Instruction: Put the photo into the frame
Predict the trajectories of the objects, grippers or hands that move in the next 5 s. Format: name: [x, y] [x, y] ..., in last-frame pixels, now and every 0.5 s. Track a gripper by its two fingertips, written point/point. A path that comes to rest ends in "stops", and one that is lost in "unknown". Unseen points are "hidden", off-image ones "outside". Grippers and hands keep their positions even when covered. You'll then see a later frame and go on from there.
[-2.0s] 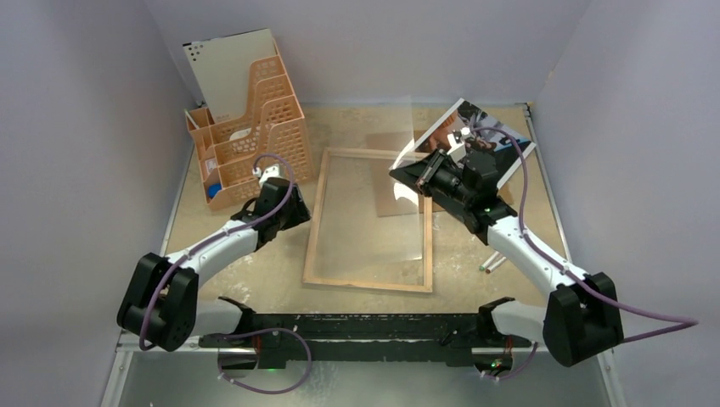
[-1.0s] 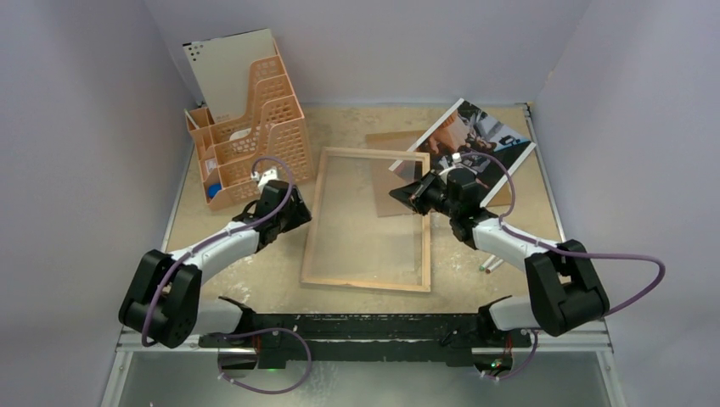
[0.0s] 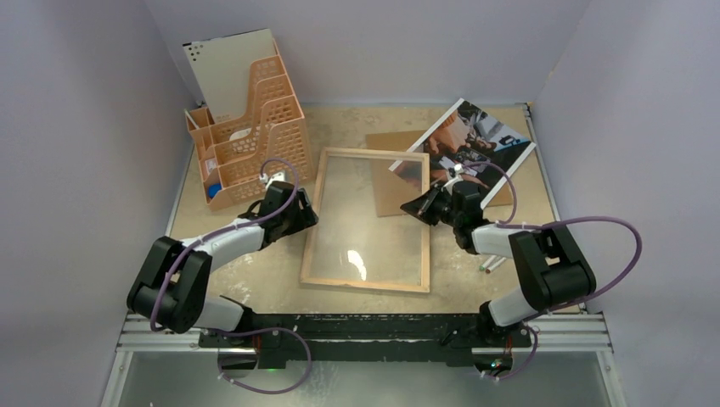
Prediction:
robot's left gripper: [296, 225]/[316, 217] [305, 222]/[314, 219] [309, 220]/[314, 218] [315, 218]/[319, 217] stops
robot's right gripper: [402, 206]/[402, 206] [397, 201]/[400, 203] [397, 202]/[397, 202] [393, 189]/[393, 189] [393, 188]/[393, 188] [392, 186]/[392, 186] [392, 191]/[392, 191] [396, 196]/[399, 202] [397, 195]/[405, 205] [400, 198]/[409, 207] [401, 203]/[410, 209]

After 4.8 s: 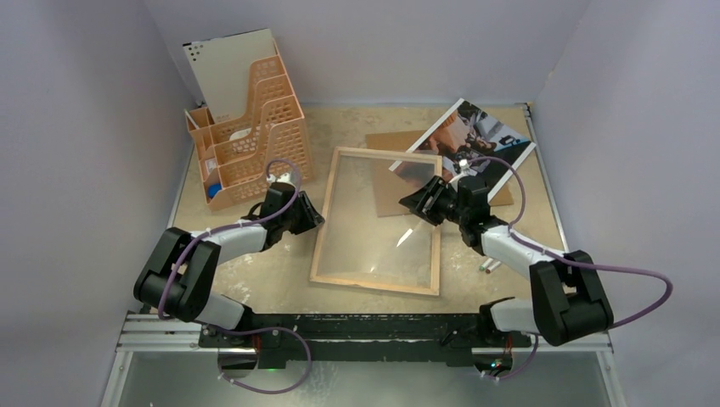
wooden picture frame: [381, 219] [381, 219] [381, 219] [381, 219] [381, 219] [381, 219] [381, 219] [380, 219] [368, 220] stops
clear pane: [380, 217] [381, 218] [381, 219] [381, 219] [381, 219] [381, 219] [381, 219] [380, 219] [368, 220] stops
robot's left gripper: [316, 223]/[323, 219] [316, 223]/[324, 219] [316, 223]/[325, 219] [320, 222]/[327, 220] [319, 222]/[326, 220] [318, 222]/[328, 219] [314, 225]/[332, 219] [319, 228]/[331, 223] [304, 233]/[312, 230] [295, 238]/[308, 234] [292, 229]/[308, 224]
robot's right gripper: [401, 201]/[409, 208] [402, 205]/[414, 212] [404, 208]/[416, 213] [402, 207]/[413, 212] [406, 208]/[419, 215] [418, 211]/[433, 219] [428, 211]/[449, 223] [417, 218]/[436, 225] [407, 220]/[424, 225] [411, 212]/[429, 219] [462, 188]/[481, 203]

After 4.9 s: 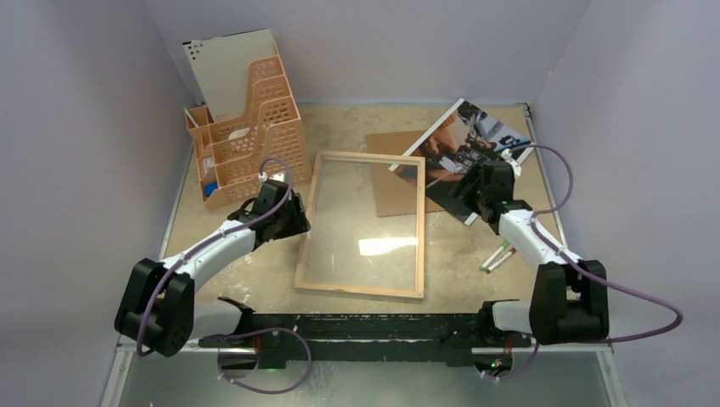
photo print with white back: [464, 160] [464, 160] [464, 160] [464, 160] [464, 160] [462, 156] [462, 155] [466, 152] [491, 145] [515, 135] [448, 152]
robot's left gripper: [293, 230]/[308, 226] [290, 231]/[300, 228] [292, 230]/[293, 230] [290, 233]/[291, 232] [291, 231]/[293, 230] [293, 229]/[294, 228] [292, 230]/[294, 229] [292, 228]/[294, 228] [293, 220]/[295, 219] [293, 198]/[305, 193] [301, 175]/[328, 166]
robot's right gripper: [455, 190]/[475, 204] [480, 201]/[496, 218] [482, 211]/[496, 229] [481, 210]/[495, 230] [466, 202]/[475, 215] [465, 195]/[470, 203] [465, 196]/[469, 204] [475, 187]/[475, 188] [507, 165]/[507, 165] [510, 130]/[510, 130] [446, 135]/[446, 135]

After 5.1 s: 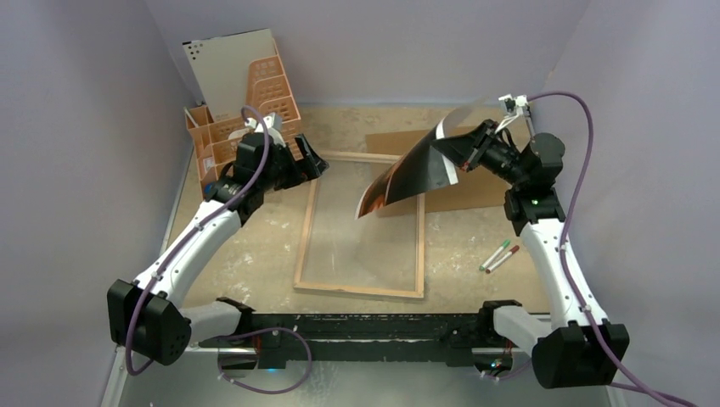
photo print with white back: [421, 160] [413, 182] [414, 200] [432, 187] [443, 180] [433, 189] [411, 202] [388, 215] [382, 218] [373, 221] [369, 221]
robot's left gripper: [299, 173]/[326, 164] [294, 175]/[322, 165] [307, 174]/[333, 165] [317, 175]/[340, 166] [285, 218]/[311, 207] [305, 222]/[324, 212] [301, 218]/[322, 206] [312, 205]/[333, 194] [312, 205]/[333, 194] [286, 206]/[311, 194] [285, 218]/[310, 208]
robot's right gripper: [435, 140]/[435, 140] [435, 171]/[435, 171] [453, 205]/[453, 205] [463, 186]/[463, 186] [468, 161]/[468, 161] [416, 173]/[416, 173] [373, 207]/[373, 207] [361, 213]/[361, 213] [355, 214]/[369, 220] [337, 212]/[359, 217] [386, 195]/[407, 206]

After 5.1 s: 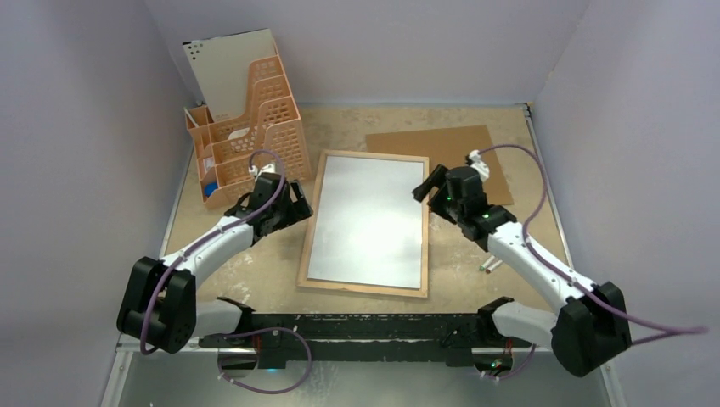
wooden picture frame: [369, 223] [369, 223] [369, 223] [369, 223] [369, 223] [369, 223] [368, 223] [358, 223] [342, 224] [333, 224] [333, 225]
photo print with white back: [369, 221] [369, 221] [369, 221] [369, 221] [369, 221] [369, 221] [368, 221] [358, 222] [342, 223] [333, 223] [333, 224]
orange desk organizer: [245, 129] [245, 129] [245, 129] [245, 128] [245, 128] [245, 128] [240, 128] [234, 127] stops
robot's left gripper: [287, 221]/[311, 210] [331, 175]/[355, 170] [310, 182]/[337, 178] [323, 160]/[346, 158] [321, 151]/[345, 152] [314, 148]/[336, 150] [298, 163]/[320, 162] [282, 172]/[304, 169] [286, 168]/[310, 165] [328, 137]/[355, 135] [354, 146]/[378, 144]
robot's right gripper: [414, 191]/[436, 205] [461, 184]/[481, 203] [439, 209]/[458, 222] [434, 212]/[452, 223] [433, 212]/[451, 223] [433, 211]/[450, 222] [414, 212]/[431, 220] [401, 212]/[418, 219] [374, 215]/[391, 219] [393, 200]/[416, 209] [430, 199]/[452, 213]

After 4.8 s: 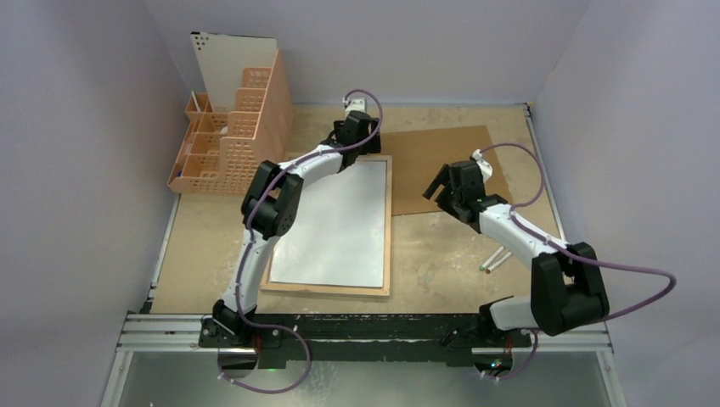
brown backing board: [435, 170] [444, 177] [452, 182] [457, 187] [462, 192] [465, 193] [465, 193] [465, 194] [467, 196] [470, 195] [468, 187]
robot's left gripper: [351, 143]/[375, 142] [372, 145]/[389, 143] [386, 152]/[400, 150] [390, 153]/[404, 150] [402, 155]/[413, 150] [398, 154]/[412, 149] [394, 136]/[414, 137] [402, 135]/[423, 139] [411, 142]/[428, 148] [408, 148]/[421, 155] [393, 156]/[404, 163]
robot's right gripper: [426, 192]/[448, 207] [428, 206]/[449, 221] [411, 212]/[424, 220] [385, 210]/[393, 214] [376, 204]/[384, 207] [393, 190]/[408, 195] [432, 216]/[447, 229] [427, 236]/[441, 250] [428, 238]/[440, 253] [441, 223]/[452, 239] [447, 219]/[459, 234]

